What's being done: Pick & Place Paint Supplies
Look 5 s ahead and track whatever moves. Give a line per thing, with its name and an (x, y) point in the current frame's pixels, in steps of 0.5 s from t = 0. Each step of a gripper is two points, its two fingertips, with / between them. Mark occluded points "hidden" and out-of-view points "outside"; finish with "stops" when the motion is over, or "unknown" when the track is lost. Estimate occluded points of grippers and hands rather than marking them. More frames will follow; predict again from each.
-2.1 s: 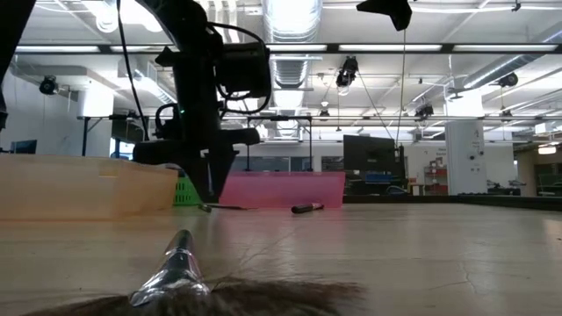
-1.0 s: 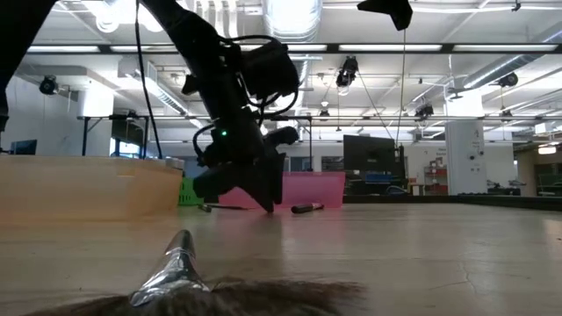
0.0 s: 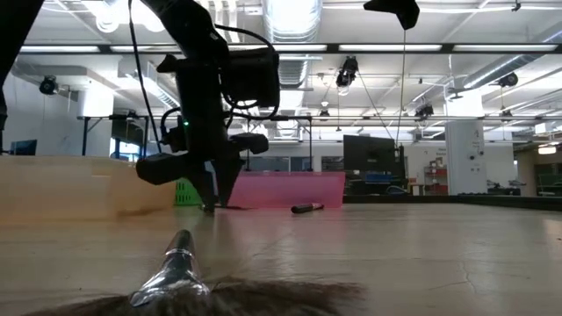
medium black paintbrush: (205, 208) (204, 208) (202, 208) (202, 208) (201, 208) (203, 208) (207, 208) (278, 162) (205, 95) (107, 106) (81, 161)
robot's left gripper: (211, 212)/(223, 207) (201, 216)/(215, 212) (188, 213)/(203, 210) (191, 213)/(206, 210) (194, 214)/(209, 211) (195, 216)/(207, 213) (209, 212)/(209, 212) (289, 164)/(289, 164) (208, 99)/(208, 99) (83, 98)/(83, 98) (42, 156)/(43, 156)

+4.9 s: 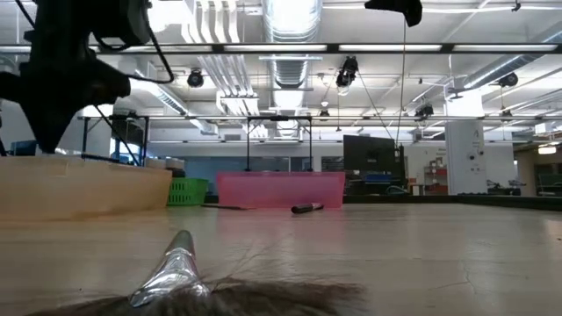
medium black paintbrush: (79, 155) (90, 182) (107, 208) stops
robot's left gripper: (47, 149)/(47, 149) (56, 161)/(67, 160) (75, 179)/(88, 177) (85, 161)/(99, 158) (224, 65)/(230, 46) (297, 129)/(310, 118) (263, 166)/(274, 157) (254, 193)/(267, 186) (256, 210)/(269, 203) (251, 211)/(263, 204) (252, 216)/(263, 209)
robot's right gripper: outside/(363, 5) outside/(364, 6) outside/(364, 8) outside/(364, 14) outside/(364, 11) outside outside outside stops

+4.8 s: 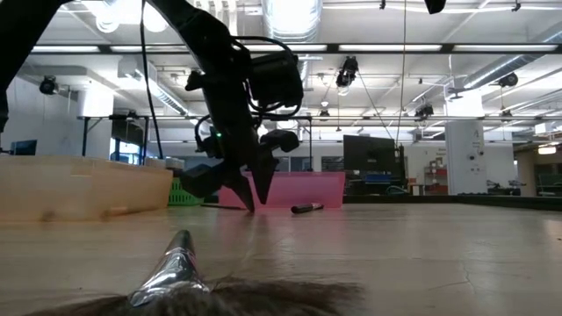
thin black paintbrush: (227, 207) (227, 207) (230, 207) (227, 196) (207, 162) (175, 140) (134, 142) (93, 145) hidden hidden hidden
robot's left gripper: (251, 214)/(262, 207) (253, 216)/(264, 209) (255, 219)/(257, 219) (263, 192)/(264, 192) (216, 125)/(216, 125) (189, 69)/(189, 69) (143, 57)/(143, 57) (90, 110)/(93, 110) (107, 100)/(120, 91) (164, 40)/(170, 26) (163, 39)/(167, 26)
robot's right gripper: outside outside outside outside outside outside outside outside (355, 0)/(357, 22) (340, 6)/(347, 46) outside/(357, 4)

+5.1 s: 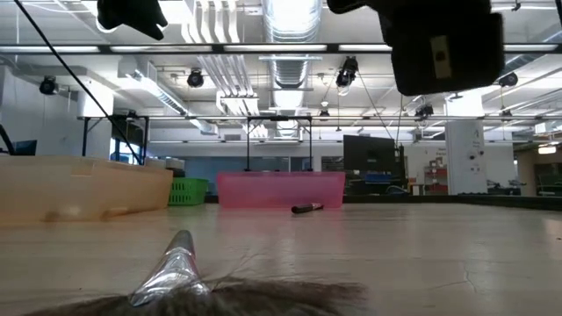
large brush with brown bristles: (183, 285) (183, 285) (183, 285) (183, 285) (191, 227) (202, 153) (215, 78) (234, 12) hidden hidden hidden
robot's left gripper: (163, 39)/(167, 27) (168, 36)/(172, 22) (166, 35)/(170, 20) (164, 38)/(167, 24) (163, 38)/(166, 24) (161, 28)/(162, 9) outside outside outside outside outside
robot's right gripper: outside (309, 7)/(359, 170) (220, 221)/outside outside outside (234, 161)/(234, 161) (229, 18)/(229, 18) outside outside outside outside

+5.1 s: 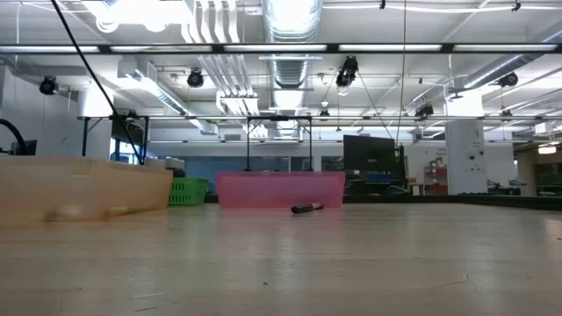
large brush with brown bristles: hidden hidden hidden (100, 37) (81, 119) (93, 183) (109, 212) stops
thick black-handled brush: (307, 208) (307, 208) (307, 208) (307, 208) (307, 208) (307, 208) (307, 208) (307, 208) (307, 208) (312, 208) (325, 209)
robot's left gripper: outside outside outside (110, 45)/(107, 40) (76, 130)/(80, 127) (80, 177)/(86, 173) (108, 145)/(119, 126) (166, 37)/(169, 12) stops
robot's right gripper: outside outside outside outside outside outside outside (265, 72)/(296, 96) (279, 171)/(312, 183) (294, 209)/(328, 215) (323, 211)/(358, 210)

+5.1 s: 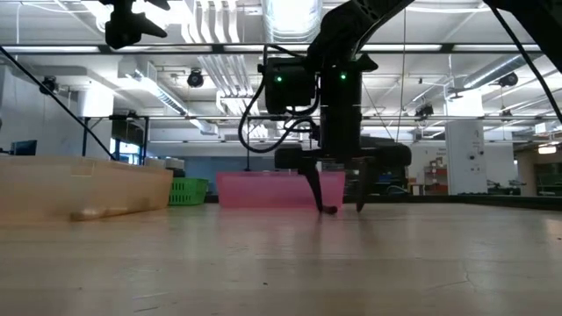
thick black-handled brush: (328, 209) (336, 208) (315, 126) (288, 22) (262, 0) (251, 2) (249, 1) hidden (197, 19) (108, 97) (54, 144)
robot's left gripper: (166, 37)/(169, 12) (166, 37)/(169, 12) (166, 37)/(169, 12) (182, 26)/outside outside outside outside outside (212, 25)/(212, 16) (75, 104)/(81, 100) (77, 168)/(84, 167)
robot's right gripper: (322, 210)/(357, 210) (332, 210)/(346, 210) (331, 198)/(335, 198) (280, 33)/(283, 35) outside outside outside/(247, 2) outside outside/(253, 3) outside outside

